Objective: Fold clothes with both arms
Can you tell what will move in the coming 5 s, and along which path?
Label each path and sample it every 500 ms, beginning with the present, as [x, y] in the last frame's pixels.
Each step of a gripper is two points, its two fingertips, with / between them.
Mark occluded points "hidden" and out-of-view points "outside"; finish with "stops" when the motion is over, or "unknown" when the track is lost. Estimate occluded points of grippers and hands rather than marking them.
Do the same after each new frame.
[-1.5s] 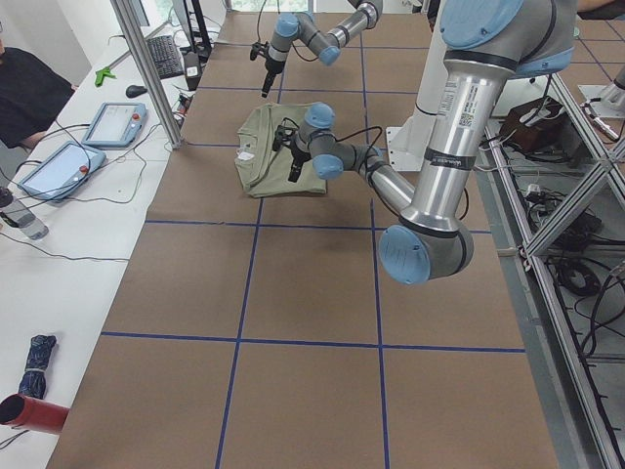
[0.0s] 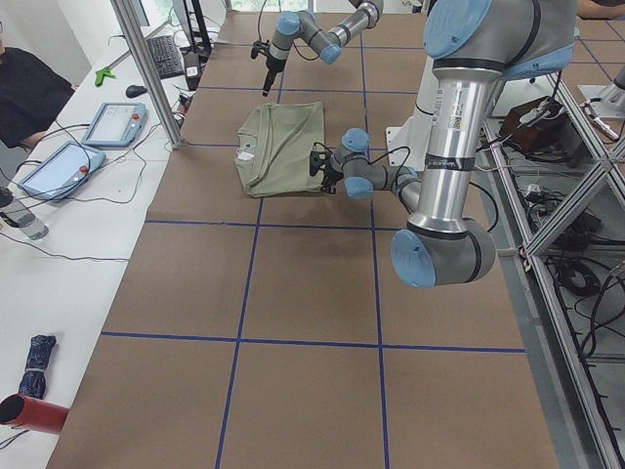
olive green shirt: [282, 149] [276, 155] [269, 160] [260, 167] [249, 176] [244, 181] [244, 181] [244, 181] [244, 181] [263, 169] [285, 156]
robot's left gripper: [323, 191]/[323, 186] [319, 190]/[319, 190] [279, 206]/[279, 205] [218, 216]/[218, 216] [190, 220]/[191, 218] [206, 211]/[216, 194] [211, 211]/[222, 192] stops
robot's right gripper: [265, 97]/[270, 85] [266, 97]/[271, 86] [266, 98]/[271, 86] [266, 97]/[271, 86] [268, 99]/[273, 88] [271, 117]/[279, 108] [275, 137]/[282, 130] [280, 141]/[286, 135] [283, 139]/[283, 138] [289, 131]/[289, 131] [328, 115]/[328, 115]

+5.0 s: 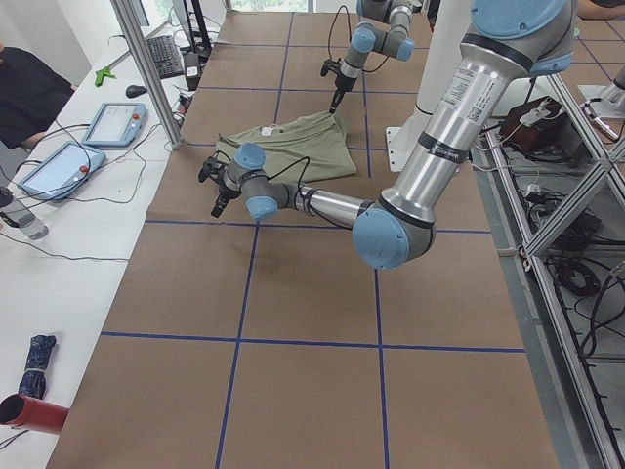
robot's right gripper: [331, 114]/[331, 114] [348, 115]/[348, 115] [349, 119]/[350, 114] [341, 126]/[339, 112] [344, 135]/[338, 121] [346, 137]/[342, 127] [347, 136]/[343, 129] [347, 136]/[344, 130] [346, 134]/[346, 133] [343, 125]/[343, 125] [348, 119]/[348, 119]

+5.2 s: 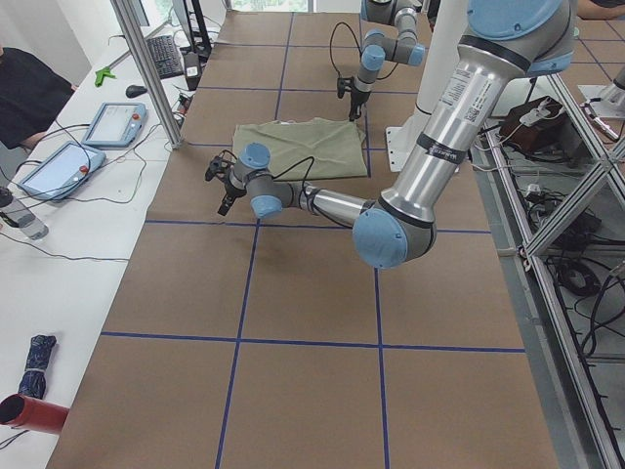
robot's left gripper: [222, 213]/[232, 193] [223, 211]/[234, 192] [249, 190]/[256, 168] [315, 171]/[316, 147] [352, 174]/[346, 154] [358, 178]/[351, 160] [359, 177]/[353, 160] [362, 177]/[356, 159] [362, 173]/[357, 160] [359, 166]/[358, 164] [359, 164]/[359, 163]
robot's right gripper: [351, 121]/[351, 120] [341, 124]/[341, 111] [333, 115]/[335, 108] [332, 102]/[337, 98] [330, 99]/[336, 97] [330, 99]/[336, 97] [330, 99]/[336, 97] [329, 99]/[336, 97] [330, 100]/[336, 98] [332, 102]/[338, 100] [342, 113]/[350, 111]

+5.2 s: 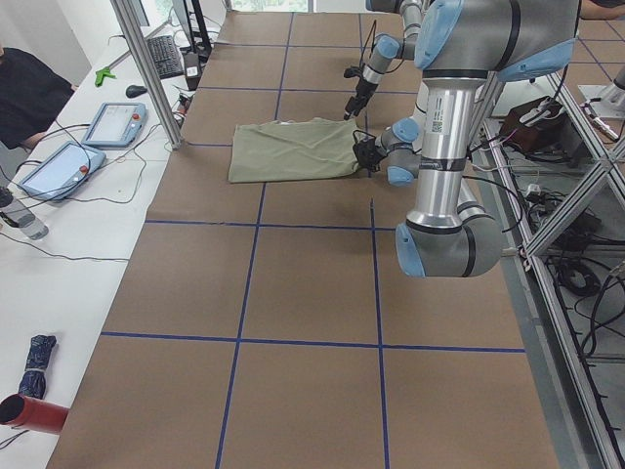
olive green shirt: [295, 150] [295, 150] [295, 150] [295, 150] [297, 149] [304, 147] [311, 144] [316, 143] [320, 146] [319, 149] [314, 151]
robot's left gripper: [359, 164]/[359, 163] [359, 164]/[359, 163] [359, 164]/[359, 163] [359, 164]/[359, 163] [359, 164]/[359, 163] [359, 163]/[359, 163] [362, 151]/[362, 150] [377, 116]/[377, 115] [369, 124]/[368, 123] [330, 135]/[330, 134] [301, 152]/[301, 151]
robot's right gripper: [346, 122]/[355, 118] [346, 130]/[356, 125] [346, 130]/[355, 125] [346, 130]/[355, 126] [346, 131]/[354, 127] [348, 130]/[349, 130] [348, 118]/[349, 117] [362, 86]/[363, 86] [351, 95]/[352, 94] [324, 109]/[325, 109] [309, 116]/[310, 115]

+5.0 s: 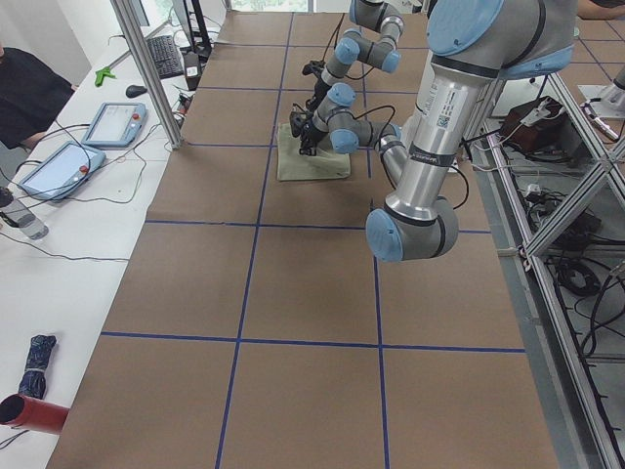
robot's left gripper: [300, 154]/[300, 153] [293, 163]/[293, 162] [292, 163]/[292, 162] [289, 165]/[289, 154] [284, 166]/[287, 146] stops
robot's right gripper: [308, 116]/[309, 116] [295, 126]/[296, 126] [290, 127]/[291, 126] [285, 128]/[292, 123] [293, 134]/[301, 124] [290, 134]/[299, 125] [281, 132]/[288, 124] [278, 135]/[283, 130] [276, 129]/[276, 128] [275, 125]/[275, 124] [270, 126]/[275, 120]

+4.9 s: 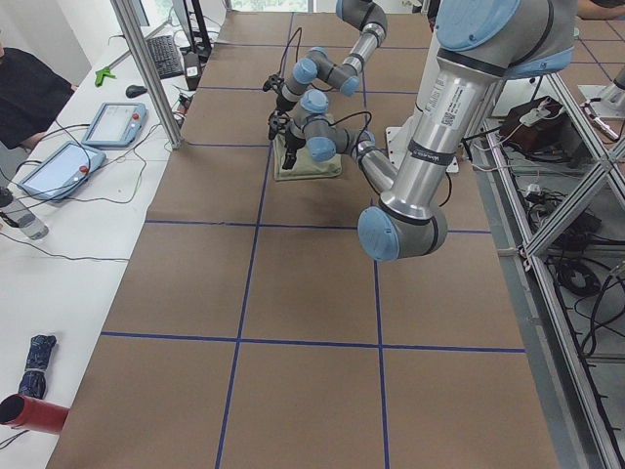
robot's left gripper: [284, 169]/[287, 149] [286, 175]/[286, 155] [283, 176]/[281, 164] [282, 172]/[282, 171] [277, 173]/[277, 172] [271, 174]/[271, 173] [267, 182]/[269, 170] [251, 210]/[261, 191] [231, 271]/[253, 250] [248, 327]/[266, 296] [277, 338]/[288, 303]
robot's right gripper: [272, 126]/[275, 122] [268, 112]/[275, 100] [271, 101]/[278, 90] [272, 101]/[278, 89] [272, 101]/[279, 90] [273, 102]/[280, 90] [274, 101]/[279, 88] [275, 71]/[274, 59] [289, 24]/[284, 14] [314, 10]/[310, 2] [321, 11]/[318, 4]

